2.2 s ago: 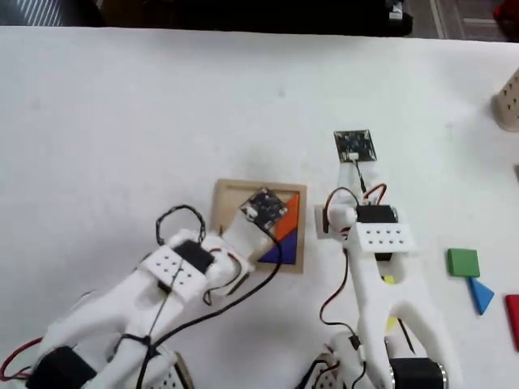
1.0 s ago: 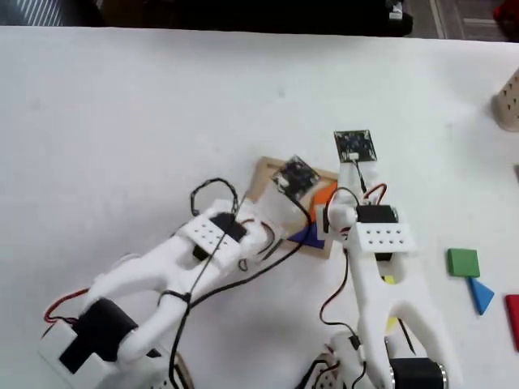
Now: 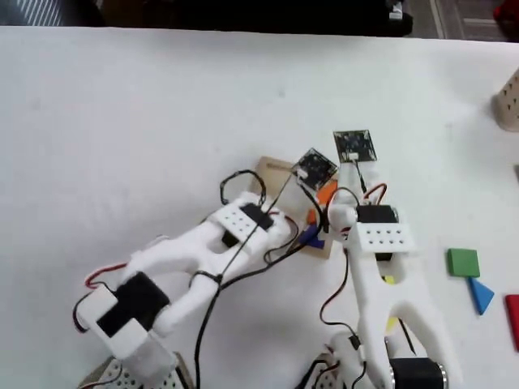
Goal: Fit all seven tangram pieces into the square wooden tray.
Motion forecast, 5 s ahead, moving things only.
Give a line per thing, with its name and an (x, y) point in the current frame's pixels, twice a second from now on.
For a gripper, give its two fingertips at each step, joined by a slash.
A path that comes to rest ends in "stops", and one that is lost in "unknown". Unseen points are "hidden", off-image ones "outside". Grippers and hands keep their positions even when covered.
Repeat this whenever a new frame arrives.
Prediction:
left gripper: (278, 221)/(284, 226) (256, 218)/(262, 223) (268, 219)/(274, 224) (260, 208)/(267, 212) (258, 206)/(265, 210) (257, 205)/(263, 209) (259, 208)/(266, 212) (258, 210)/(265, 213) (227, 191)/(235, 194) (204, 175)/(212, 177) (203, 172)/(211, 174)
right gripper: (341, 224)/(349, 224) (341, 224)/(349, 224) (341, 224)/(349, 224) (341, 224)/(349, 224) (341, 224)/(349, 224) (341, 224)/(349, 224) (341, 224)/(349, 224) (350, 224)/(358, 225) (375, 224)/(383, 225) (409, 230)/(417, 232) (460, 259)/(470, 264)

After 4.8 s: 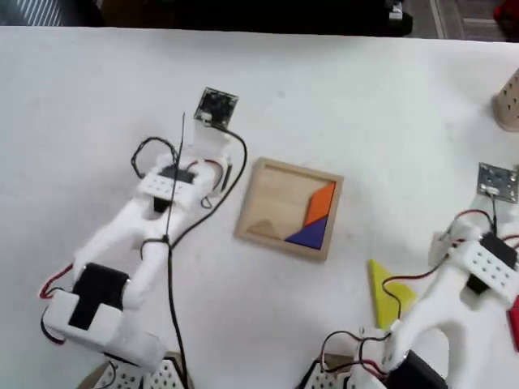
left gripper: (206, 171)/(214, 173) (199, 172)/(207, 175) (197, 173)/(205, 175) (197, 173)/(205, 176) (197, 173)/(205, 176) (197, 173)/(205, 176) (198, 173)/(206, 176) (198, 173)/(206, 176) (199, 173)/(207, 177) (199, 173)/(207, 177) (187, 170)/(195, 173)
right gripper: (453, 249)/(461, 253) (471, 274)/(484, 281) (473, 285)/(492, 293) (474, 287)/(494, 294) (474, 289)/(495, 295) (474, 293)/(494, 298) (475, 293)/(493, 298) (475, 294)/(492, 298) (473, 290)/(489, 294) (456, 263)/(471, 266) (354, 206)/(370, 201)

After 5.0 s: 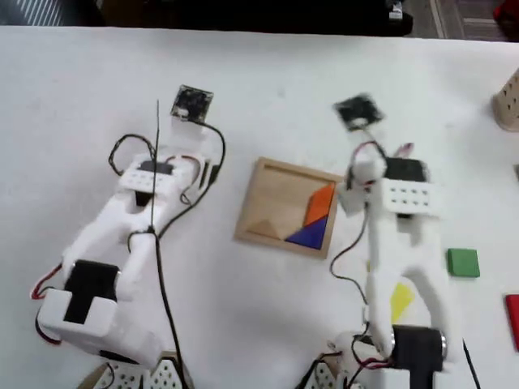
small blue triangle: hidden hidden hidden (297, 192) (297, 192) (297, 192) (299, 194) (299, 200) (297, 203) (297, 203) (297, 216)
left gripper: (187, 170)/(195, 173) (186, 169)/(194, 171) (207, 172)/(214, 175) (228, 175)/(235, 178) (258, 187)/(265, 192) (284, 199)/(289, 205) (284, 198)/(289, 203) (281, 194)/(287, 199) (272, 199)/(278, 203) (269, 191)/(276, 196) (277, 211)/(283, 216)
right gripper: (354, 206)/(370, 201) (295, 199)/(310, 190) (320, 216)/(336, 209) (344, 232)/(363, 228) (366, 238)/(381, 237) (380, 237)/(388, 238) stops

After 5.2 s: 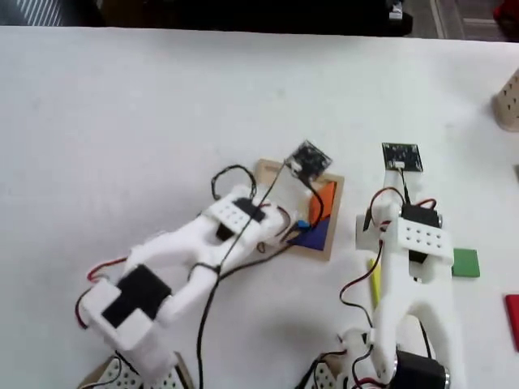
small blue triangle: (297, 221) (296, 221) hidden hidden (289, 217) (290, 217) hidden hidden (305, 211) stops
left gripper: (280, 219)/(285, 224) (284, 227)/(289, 232) (293, 231)/(299, 236) (287, 220)/(293, 226) (270, 215)/(276, 220) (270, 222)/(276, 227) (285, 229)/(290, 234) (297, 232)/(302, 237) (270, 206)/(276, 210) (223, 167)/(231, 170) (204, 153)/(212, 155)
right gripper: (380, 237)/(388, 238) (380, 237)/(388, 238) (380, 237)/(388, 238) (380, 237)/(388, 238) (380, 237)/(388, 238) (380, 237)/(388, 238) (380, 237)/(388, 238) (380, 237)/(388, 238) (380, 237)/(388, 238) (407, 229)/(416, 230) (441, 233)/(459, 235)

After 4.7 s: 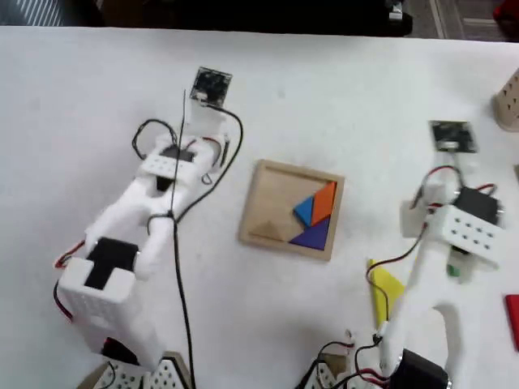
green square: (463, 263) (463, 263) (463, 263) hidden hidden (436, 259) (382, 240) hidden hidden hidden hidden
left gripper: (204, 152)/(212, 155) (204, 153)/(212, 155) (195, 152)/(203, 154) (179, 150)/(187, 151) (150, 159)/(158, 160) (121, 174)/(129, 174) (116, 177)/(124, 177) (115, 177)/(124, 177) (115, 177)/(155, 175) (115, 177)/(160, 175) (115, 177)/(160, 175)
right gripper: (424, 224)/(434, 225) (453, 239)/(476, 242) (447, 254)/(480, 257) (450, 260)/(480, 261) (450, 260)/(480, 262) (429, 258)/(458, 261) (367, 241)/(396, 238) (303, 236)/(331, 225) (289, 235)/(315, 220) (286, 236)/(312, 222) (285, 236)/(313, 223)

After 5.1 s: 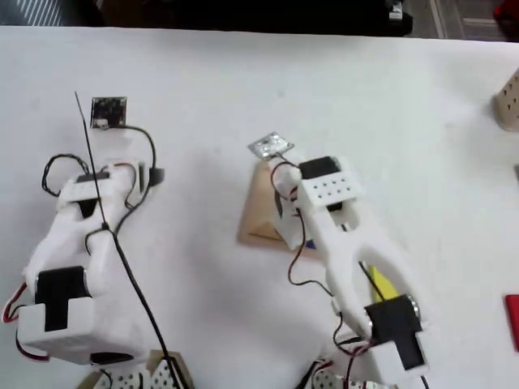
green square: hidden (298, 230) (298, 230) (298, 230) hidden hidden (295, 231) hidden hidden hidden (289, 222)
left gripper: (115, 177)/(160, 175) (115, 177)/(160, 175) (169, 182)/(179, 184) (265, 198)/(272, 202) (294, 222)/(300, 228) (287, 225)/(293, 231) (276, 224)/(282, 229) (284, 235)/(290, 240) (274, 225)/(281, 230) (265, 215)/(271, 220) (257, 207)/(264, 211)
right gripper: (285, 237)/(313, 224) (323, 241)/(349, 232) (338, 229)/(366, 229) stops

